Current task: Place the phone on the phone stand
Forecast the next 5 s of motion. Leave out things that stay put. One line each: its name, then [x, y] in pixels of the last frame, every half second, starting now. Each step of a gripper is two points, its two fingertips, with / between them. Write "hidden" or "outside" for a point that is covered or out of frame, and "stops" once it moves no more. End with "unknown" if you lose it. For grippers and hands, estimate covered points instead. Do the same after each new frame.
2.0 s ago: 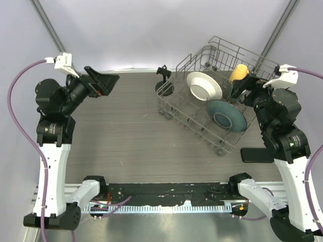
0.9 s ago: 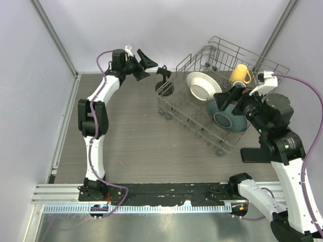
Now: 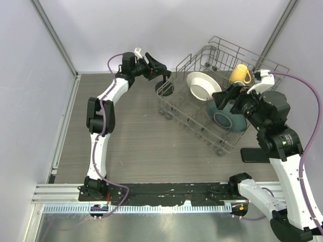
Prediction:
black phone stand: [164, 82] [161, 82] [128, 103] [131, 133] [138, 137] [139, 137] [139, 137] [139, 137] stops
robot's left gripper: [161, 73]/[165, 66] [159, 71]/[162, 67] [127, 90]/[130, 86] [124, 126]/[127, 123] [129, 128]/[130, 125] [129, 129]/[129, 126] [130, 129]/[130, 126] [132, 128]/[132, 124] stops
robot's right gripper: [214, 94]/[233, 95] [212, 95]/[230, 96] [183, 114]/[196, 112] [149, 136]/[161, 132] [152, 143]/[163, 141] [147, 140]/[157, 140] [136, 132]/[144, 137] [135, 130]/[140, 136] [136, 128]/[139, 132] [139, 126]/[142, 130] [139, 126]/[142, 130]

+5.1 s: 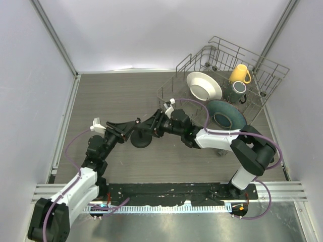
robot's left gripper: [133, 126]/[133, 123] [132, 128]/[133, 122] [122, 137]/[129, 125] [125, 134]/[134, 125] [128, 132]/[136, 124] [123, 122]/[134, 117] [131, 111]/[143, 109] [151, 114]/[163, 120] [151, 123]/[165, 135] [150, 125]/[165, 139] [147, 124]/[163, 138]
robot's right gripper: [139, 126]/[143, 130] [140, 125]/[143, 128] [140, 124]/[143, 126] [141, 122]/[144, 125] [141, 122]/[144, 125] [141, 121]/[145, 127] [149, 118]/[160, 122] [227, 105]/[244, 115] [277, 132]/[285, 149] [258, 145]/[264, 162] [255, 146]/[261, 163]

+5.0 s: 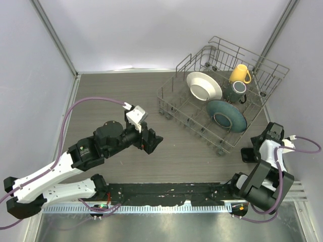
black smartphone: [257, 155] [257, 155] [256, 153] [256, 151] [253, 150] [253, 149] [255, 149] [254, 153] [253, 157] [252, 156] [251, 154]
robot's left gripper: [147, 124]/[163, 138] [146, 123]/[162, 137] [144, 121]/[160, 135] [144, 121]/[160, 135] [144, 121]/[160, 136] [144, 123]/[161, 137] [145, 123]/[161, 137] [147, 124]/[162, 140] [152, 128]/[167, 143] stops
robot's right gripper: [255, 146]/[260, 163] [256, 147]/[262, 163] [257, 146]/[263, 160] [256, 145]/[262, 158] [252, 143]/[260, 156] [251, 141]/[259, 154] [258, 140]/[265, 154] [256, 147]/[262, 161] [254, 150]/[261, 163] [251, 150]/[258, 164] [249, 147]/[255, 161]

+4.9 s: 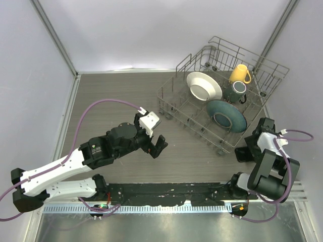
black smartphone: [251, 154] [251, 153] [254, 153] [262, 151] [277, 138] [263, 114] [221, 99] [188, 104] [181, 107] [174, 111] [172, 112]
robot's left gripper: [153, 128]/[168, 144] [153, 128]/[167, 143] [154, 129]/[168, 144] [153, 129]/[168, 144] [157, 133]/[170, 150] [160, 136]/[173, 153] [176, 133]/[189, 147] [169, 125]/[185, 128] [167, 123]/[182, 125] [171, 120]/[180, 121] [171, 119]/[173, 120]
robot's right gripper: [249, 147]/[256, 161] [250, 147]/[256, 161] [255, 146]/[260, 160] [261, 144]/[267, 159] [278, 133]/[285, 150] [262, 103]/[276, 115] [214, 93]/[225, 95] [182, 100]/[190, 102] [173, 104]/[182, 108] [170, 107]/[179, 110] [167, 108]/[178, 111]

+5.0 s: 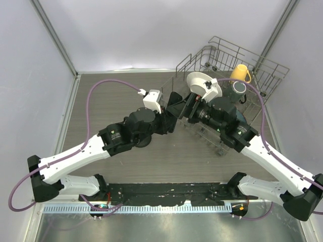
black smartphone: [172, 112] [167, 113] [179, 113] [180, 116] [176, 128] [169, 139] [167, 143] [163, 141] [140, 131] [108, 124] [109, 129]
robot's left gripper: [171, 119]/[173, 120] [167, 120]/[168, 121] [178, 121]/[179, 122] [179, 121]/[184, 123] [164, 113]/[170, 116] [168, 128]/[170, 130] [169, 134]/[171, 136] [168, 136]/[169, 137] [144, 121]/[146, 122] [99, 116]/[102, 116] [107, 121]/[110, 121]
robot's right gripper: [167, 108]/[178, 111] [185, 105]/[192, 105] [184, 114]/[183, 113] [182, 117]/[181, 116] [176, 132]/[176, 131] [170, 142]/[170, 141] [169, 144]/[169, 143] [168, 145]/[167, 144] [165, 136]/[170, 129] [154, 129]/[164, 124] [143, 132]/[152, 125]

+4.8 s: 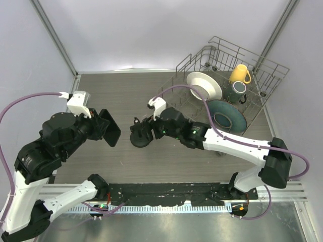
black phone stand: [140, 134] [140, 134] [140, 134] [140, 134] [140, 134] [142, 138] [144, 143] [146, 146] [147, 148] [146, 147] [146, 141]
black smartphone: [108, 128] [111, 131] [113, 132] [114, 132] [121, 133] [145, 139] [157, 134] [160, 132] [160, 133] [157, 135] [149, 137]
robot's left gripper: [107, 120]/[109, 120] [109, 123]/[111, 123] [112, 124]/[114, 125] [113, 125]/[116, 125] [118, 125]/[120, 126] [147, 131]/[148, 132] [163, 132]/[163, 134] [162, 131]/[162, 133] [162, 132]/[162, 134] [160, 133]/[160, 135] [142, 130]/[144, 132]
robot's right gripper: [142, 131]/[152, 124] [144, 129]/[148, 125] [143, 128]/[147, 125] [143, 127]/[147, 124] [146, 123]/[147, 123] [149, 127]/[150, 126] [151, 130]/[152, 129] [153, 134]/[153, 133] [153, 136]/[153, 135] [155, 134]/[155, 133] [152, 131]/[153, 131]

